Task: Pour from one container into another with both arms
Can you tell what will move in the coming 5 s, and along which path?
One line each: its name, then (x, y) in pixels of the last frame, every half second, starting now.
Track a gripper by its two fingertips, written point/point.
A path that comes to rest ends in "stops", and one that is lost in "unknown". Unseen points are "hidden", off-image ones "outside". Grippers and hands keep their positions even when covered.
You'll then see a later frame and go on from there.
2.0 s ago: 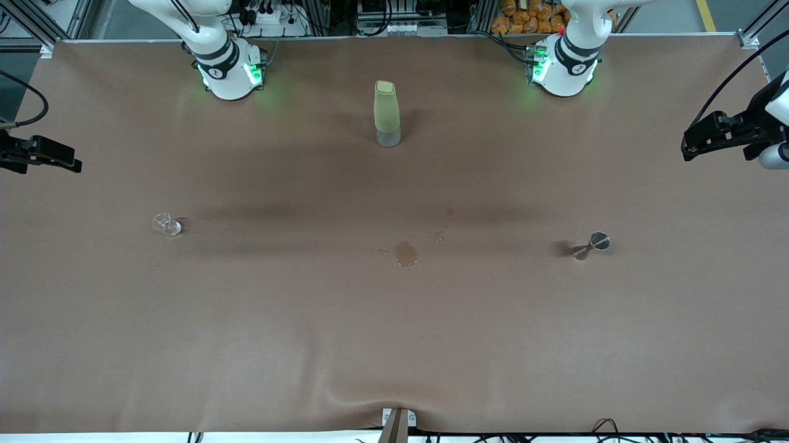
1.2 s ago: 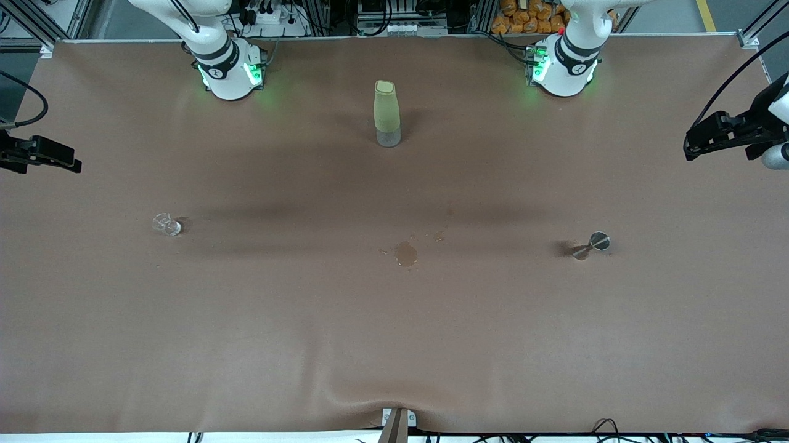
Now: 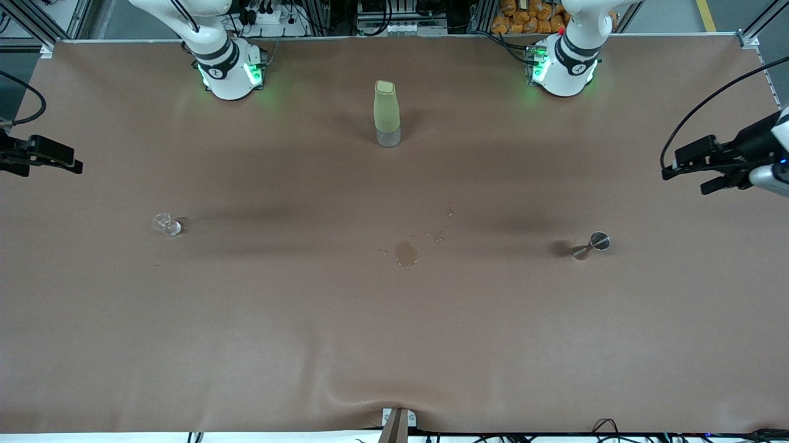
robot's left gripper: (664, 177)/(700, 190) (642, 183)/(673, 201) (645, 190)/(667, 216) (633, 204)/(645, 233) (617, 226)/(625, 258) (599, 232)/(608, 263) (591, 233)/(599, 259) (581, 235)/(587, 259) (580, 237)/(585, 258) stops
robot's right gripper: (30, 172)/(79, 169) outside/(34, 152) outside outside (12, 190)/(17, 149) (66, 222)/(69, 187) (104, 237)/(109, 206) (121, 242)/(129, 212) (136, 248)/(147, 219) (149, 245)/(159, 217) (157, 238)/(166, 209)

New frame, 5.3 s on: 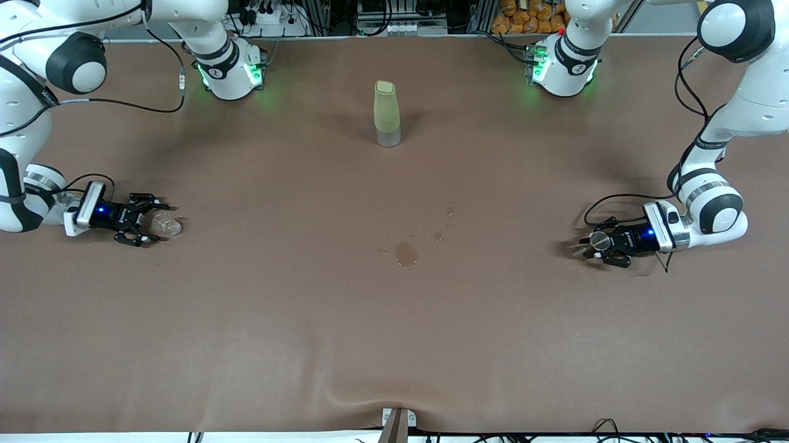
small clear glass: (168, 224) (168, 225) (169, 225) (169, 225) (168, 223) (163, 213) (158, 203) (158, 177) (176, 162) (238, 173) (299, 184)
metal jigger: (590, 246) (581, 248) (571, 250) (522, 241) (475, 233) (440, 231) (406, 229) (395, 230) (387, 230) stops
robot's left gripper: (580, 243)/(584, 256) (580, 246)/(582, 253) (562, 247)/(563, 254) (508, 238)/(507, 245) (464, 231)/(462, 238) (422, 229)/(420, 236) (399, 224)/(398, 231) (385, 227)/(384, 234) (375, 228)/(374, 235) stops
robot's right gripper: (158, 237)/(167, 209) (164, 240)/(173, 211) (171, 243)/(181, 215) (180, 236)/(184, 225) (193, 234)/(194, 229) (192, 234)/(193, 228) (183, 208)/(184, 201) (173, 168)/(173, 160) (207, 170)/(208, 163) (273, 187)/(274, 180) (325, 199)/(327, 192)

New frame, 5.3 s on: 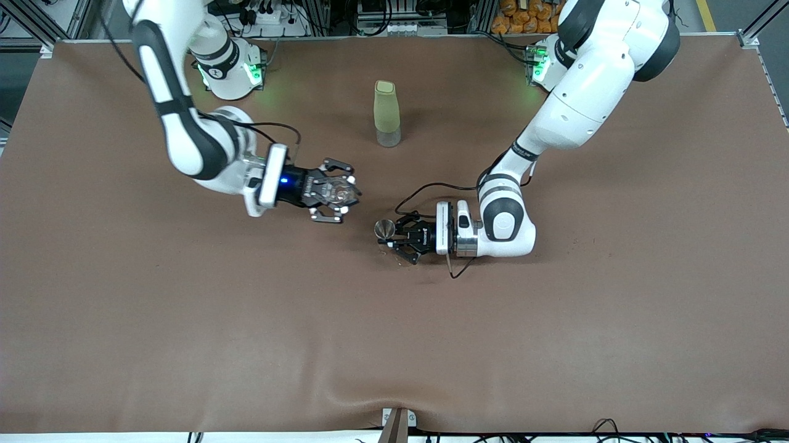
small clear glass: (340, 192) (369, 202) (382, 206) (385, 208) (387, 209) (391, 210) (395, 211) (396, 212) stops
metal jigger: (386, 234) (387, 234) (388, 235) (390, 236) (392, 237) (392, 238) (392, 239) (393, 241) stops
robot's left gripper: (376, 233)/(375, 240) (376, 233)/(376, 241) (379, 236)/(379, 243) (382, 238)/(382, 246) (382, 238)/(382, 246) (382, 239)/(382, 246) (382, 239)/(382, 247) (384, 241)/(384, 248) stops
robot's right gripper: (369, 202)/(371, 194) (398, 214)/(400, 207) (413, 212)/(414, 205) (410, 217)/(412, 210) (412, 218)/(414, 211) (422, 218)/(424, 212) (422, 219)/(424, 212) (422, 219)/(424, 212) (428, 213)/(429, 207) stops

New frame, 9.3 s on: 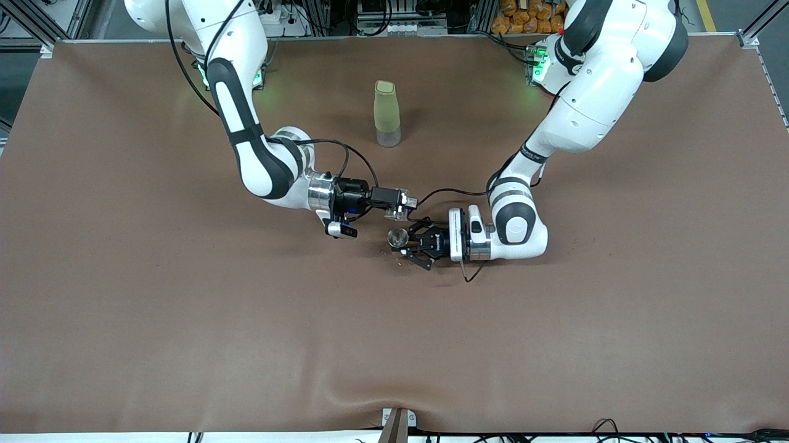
small clear glass: (398, 210) (378, 217) (322, 227) (258, 224) (233, 223) (213, 224) (195, 224) (199, 230) stops
metal jigger: (398, 242) (418, 251) (464, 254) (515, 254) (542, 251) (564, 248) (586, 245) (588, 241) stops
robot's left gripper: (389, 241)/(389, 248) (406, 250)/(406, 258) (453, 250)/(453, 258) (509, 249)/(509, 257) (548, 248)/(548, 256) (568, 244)/(569, 251) (575, 243)/(575, 250) (581, 240)/(581, 247) (579, 237)/(580, 247) (586, 226)/(586, 257) (617, 229)/(617, 262)
robot's right gripper: (426, 205)/(425, 204) (409, 211)/(409, 207) (349, 229)/(349, 223) (280, 225)/(280, 218) (234, 217)/(234, 211) (211, 217)/(212, 212) (217, 230)/(218, 224) (220, 240)/(221, 235) (217, 248)/(221, 228) (206, 251)/(213, 221) (175, 235)/(175, 203)

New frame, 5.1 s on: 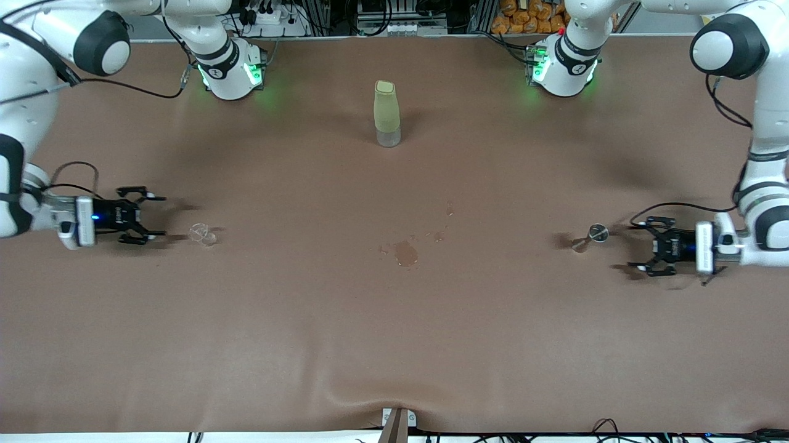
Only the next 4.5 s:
robot's left gripper: (629, 231)/(629, 264) (685, 231)/(693, 265) (710, 193)/(756, 219) (688, 175)/(739, 190) (664, 169)/(717, 174) (654, 172)/(704, 166) (652, 173)/(702, 168) (658, 158)/(710, 151) (667, 163)/(718, 156) (668, 167)/(719, 160)
robot's right gripper: (163, 232)/(163, 200) (100, 202)/(102, 171) (50, 173)/(66, 149) (44, 151)/(77, 139) (57, 147)/(100, 143) (45, 149)/(90, 147) (37, 156)/(84, 154) stops

